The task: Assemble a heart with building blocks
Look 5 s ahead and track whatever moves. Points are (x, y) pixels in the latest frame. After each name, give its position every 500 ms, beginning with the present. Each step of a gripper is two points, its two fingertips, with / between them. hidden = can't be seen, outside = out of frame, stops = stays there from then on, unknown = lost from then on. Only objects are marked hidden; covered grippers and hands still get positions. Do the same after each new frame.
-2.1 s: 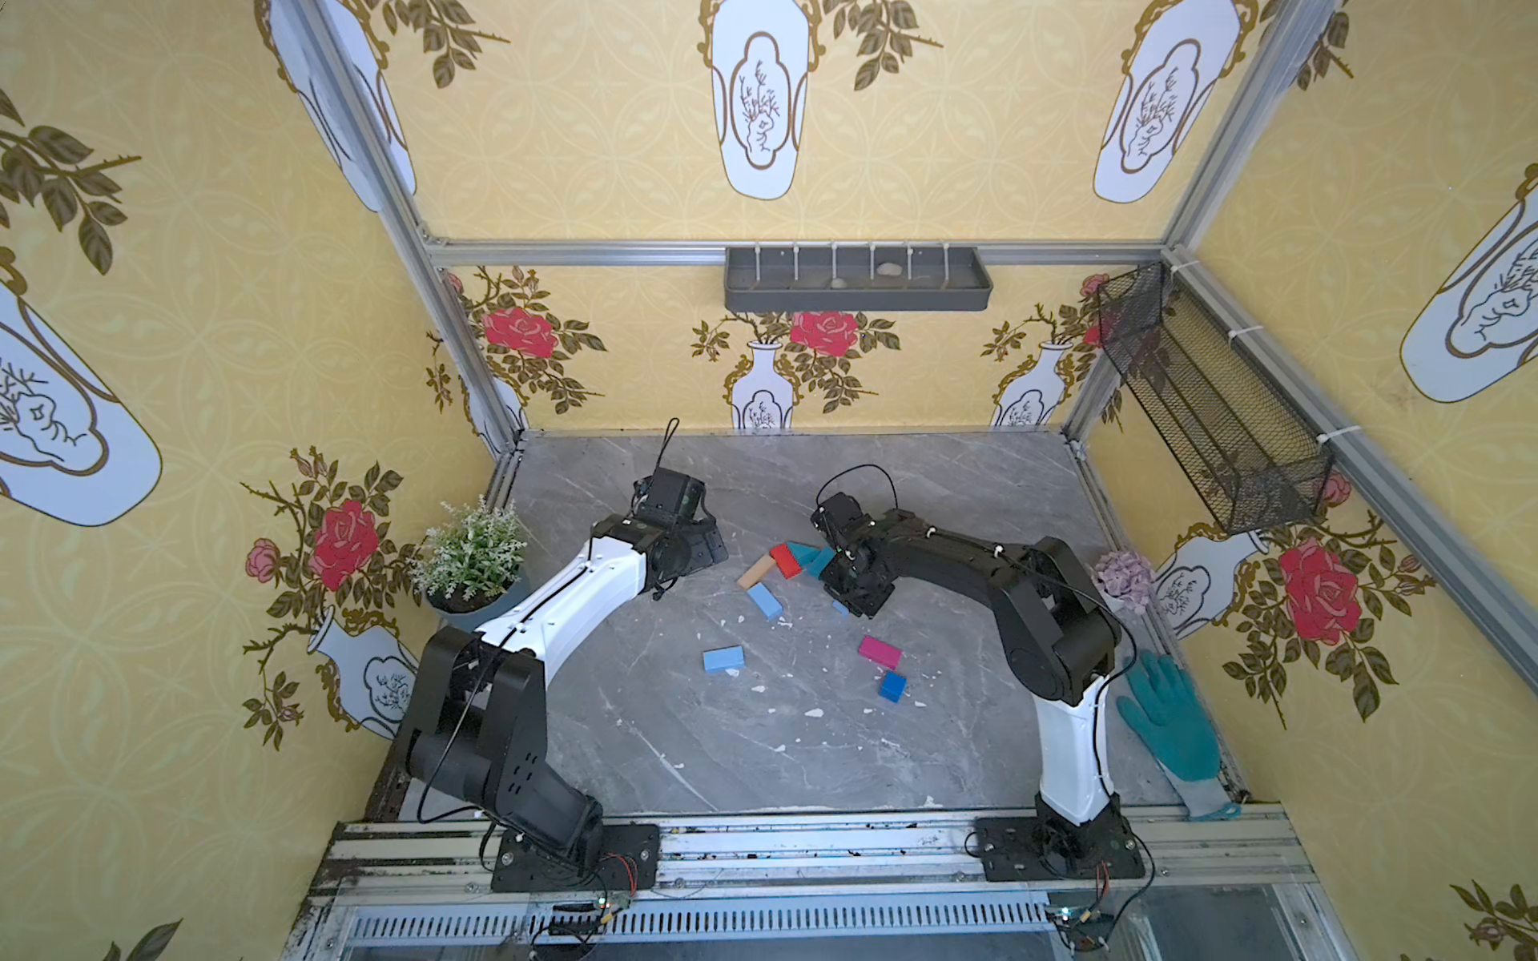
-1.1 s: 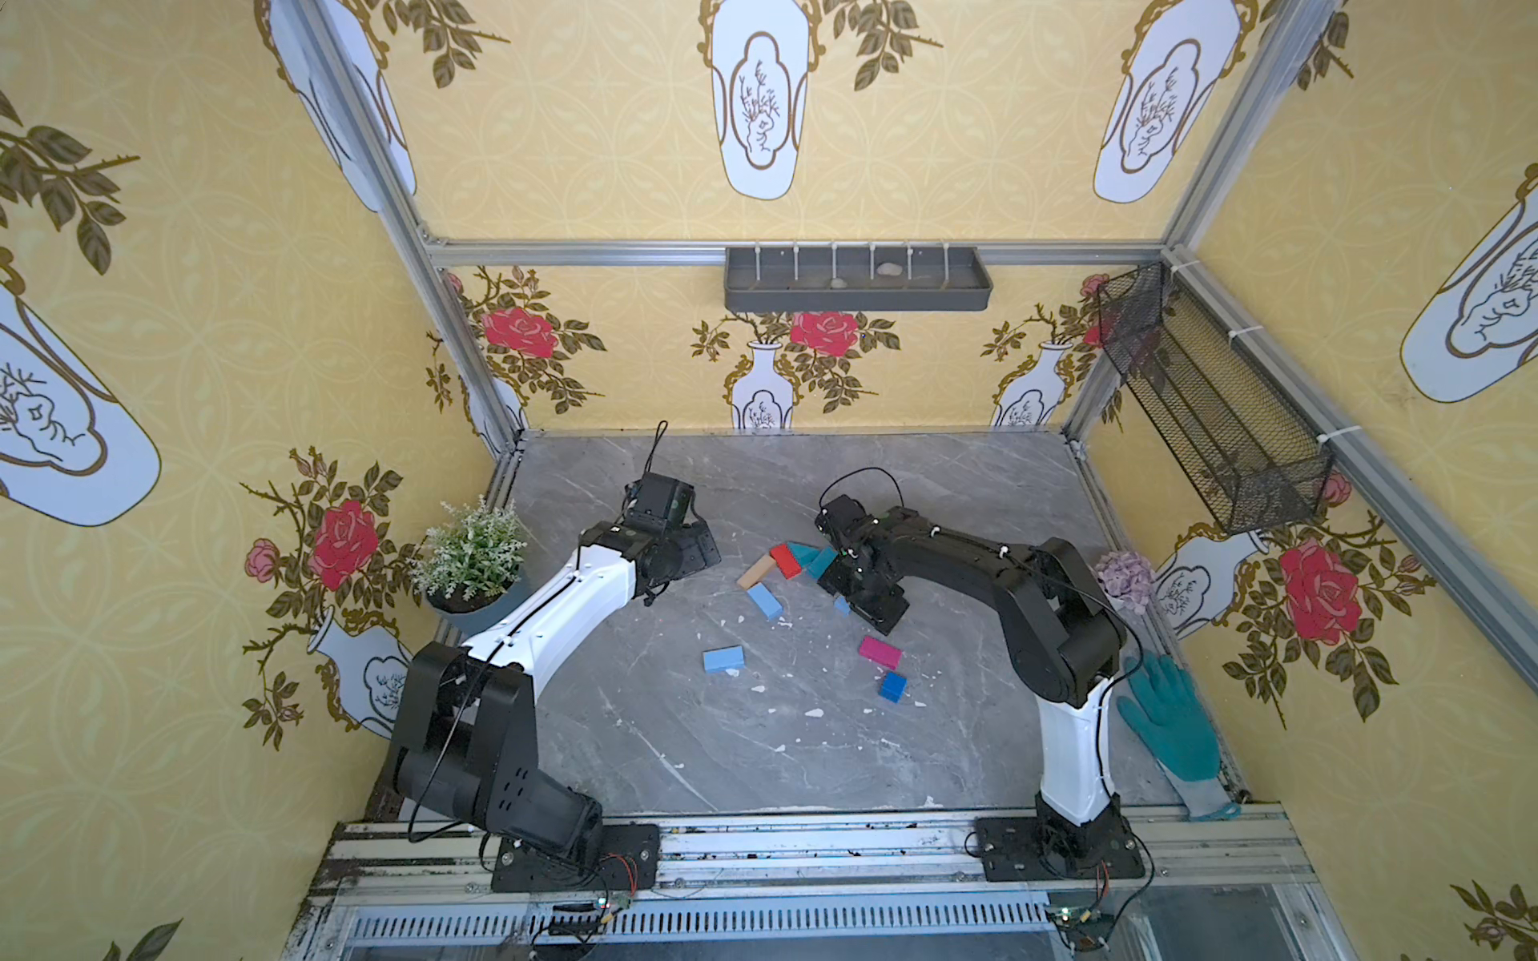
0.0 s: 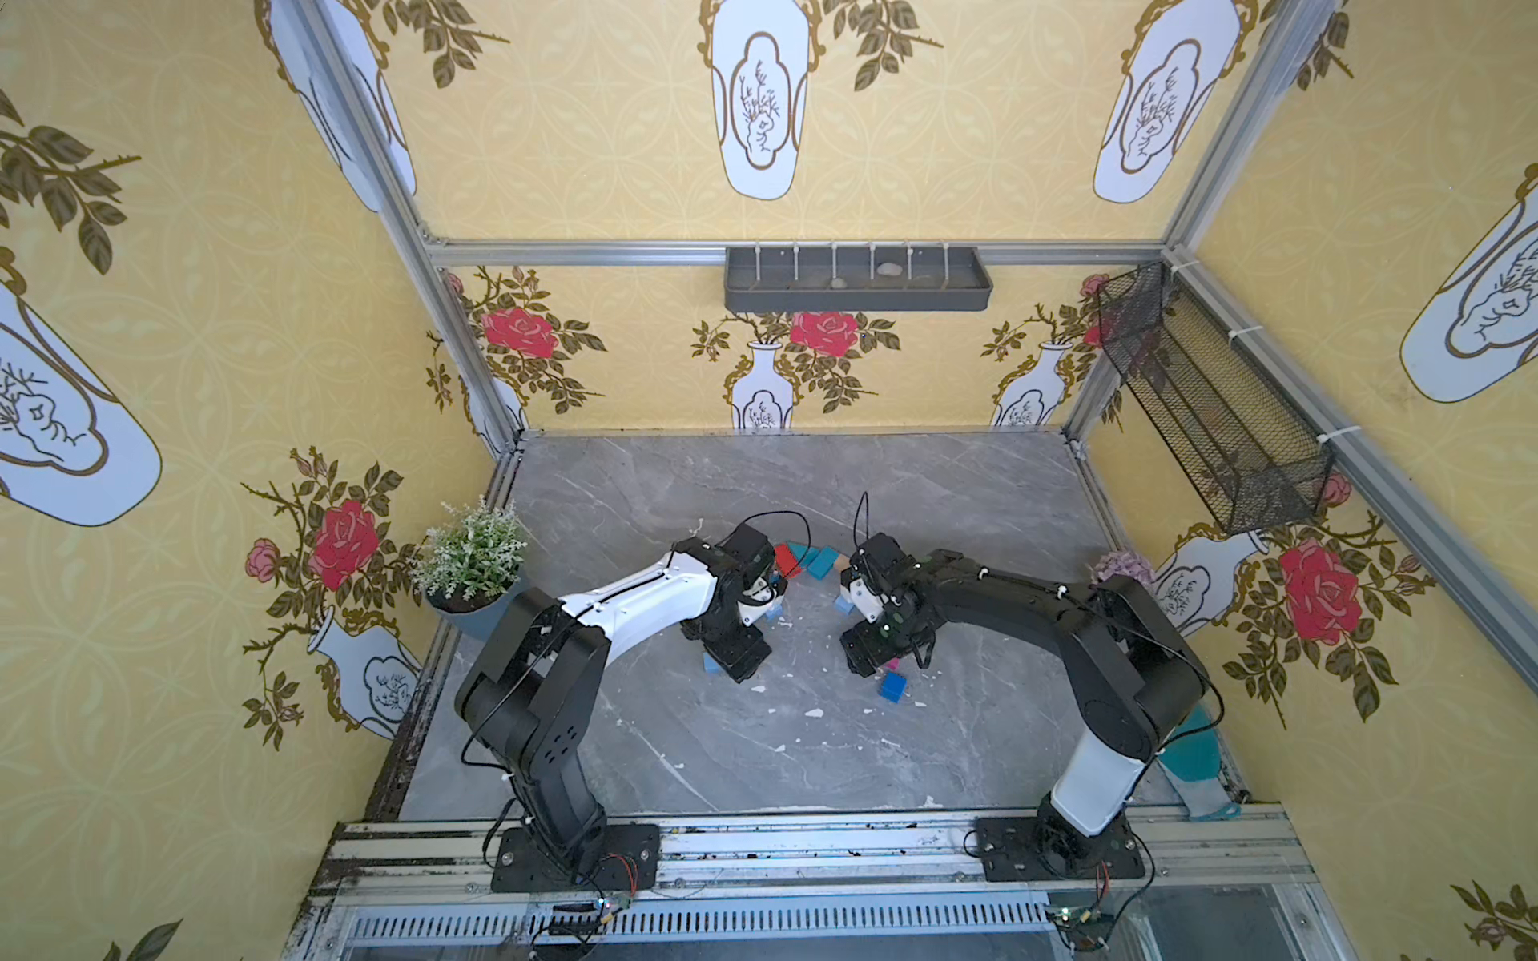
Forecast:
light blue rectangular block: (723, 658) hidden hidden (786, 637) hidden hidden (783, 632) stops
magenta rectangular block: (880, 651) (880, 651) (880, 656) (937, 614) (953, 610) (954, 615) (954, 617) (910, 624) (860, 626) (827, 627) (827, 627)
robot's left gripper: (714, 638)/(750, 674) (707, 663)/(730, 691) (733, 647)/(746, 656) (783, 640)/(799, 635) (788, 648)/(799, 637) (793, 640)/(804, 629) (776, 654)/(810, 626) (766, 614)/(818, 580) (688, 591)/(741, 557) (681, 592)/(733, 558) (679, 590)/(729, 556)
robot's right gripper: (852, 670)/(892, 647) (871, 661)/(889, 650) (870, 657)/(880, 652) (932, 599)/(945, 600) (943, 605)/(956, 606) (944, 606)/(958, 608) (944, 609)/(957, 611) (906, 616)/(919, 618) (832, 618)/(844, 625) (818, 623)/(829, 631) (819, 622)/(830, 630)

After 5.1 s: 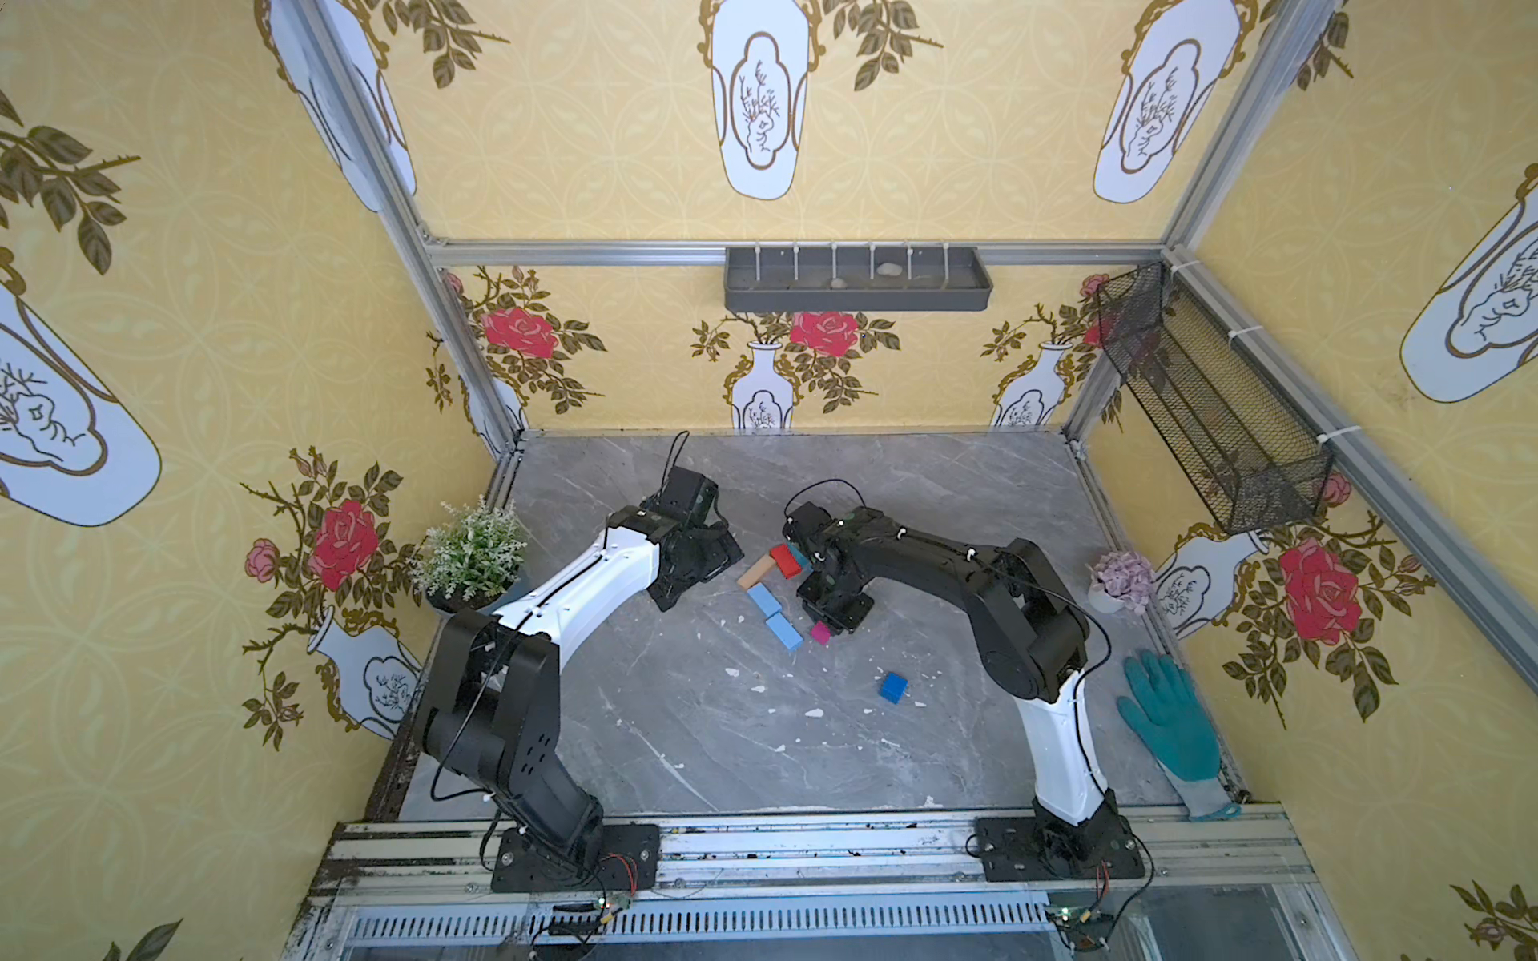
dark blue cube: (892, 687) (892, 687) (892, 687) (892, 687) (892, 687) (885, 686) (865, 682) hidden hidden (815, 649) (815, 649)
robot's left gripper: (680, 591)/(730, 556) (681, 590)/(731, 556) (677, 593)/(728, 559) (664, 569)/(716, 536) (658, 584)/(711, 552) (656, 590)/(709, 558) (651, 597)/(704, 564) (639, 602)/(692, 568) (635, 604)/(687, 569) (635, 603)/(687, 568) (636, 591)/(688, 557)
robot's right gripper: (820, 621)/(831, 629) (823, 620)/(835, 628) (810, 615)/(857, 646) (849, 618)/(909, 638) (863, 689)/(916, 685) (867, 692)/(896, 691) (840, 674)/(857, 671) (807, 657)/(821, 649) (802, 657)/(819, 645) (802, 650)/(819, 637) (771, 617)/(818, 585)

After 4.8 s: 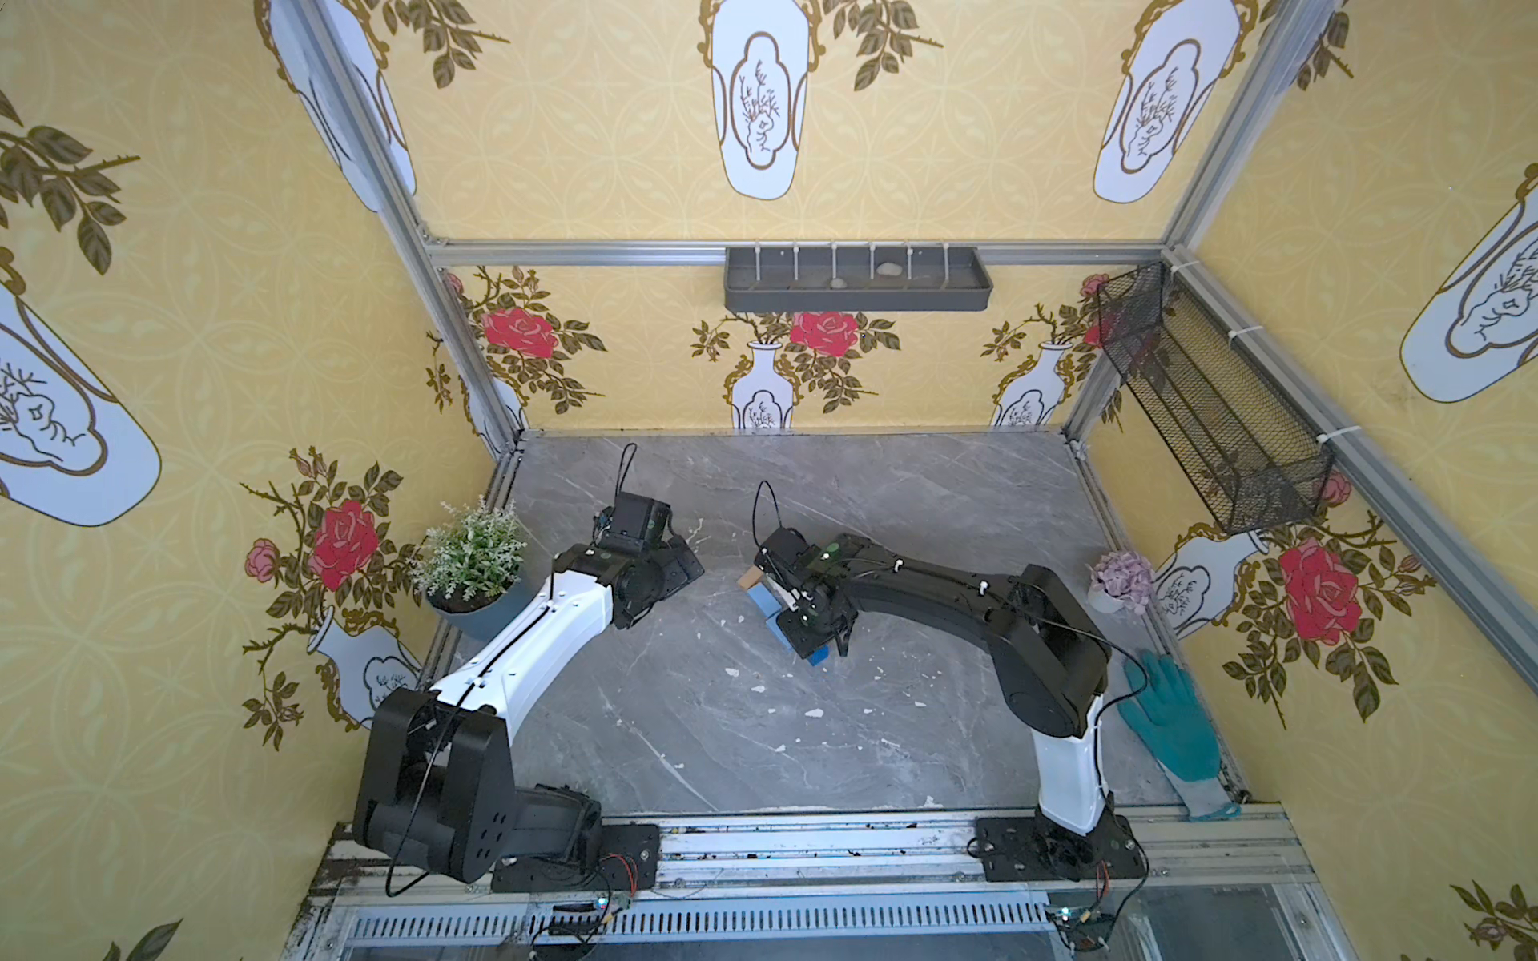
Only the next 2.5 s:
robot's left gripper: (636, 600)/(688, 565) (616, 552)/(670, 518) (514, 583)/(576, 551) (517, 595)/(578, 573) (545, 586)/(604, 574) (542, 578)/(603, 566)
robot's right gripper: (795, 646)/(820, 628) (822, 529)/(879, 516) (942, 558)/(1000, 567) (1000, 546)/(1056, 554) (1014, 592)/(1063, 602) (1010, 582)/(1065, 591)

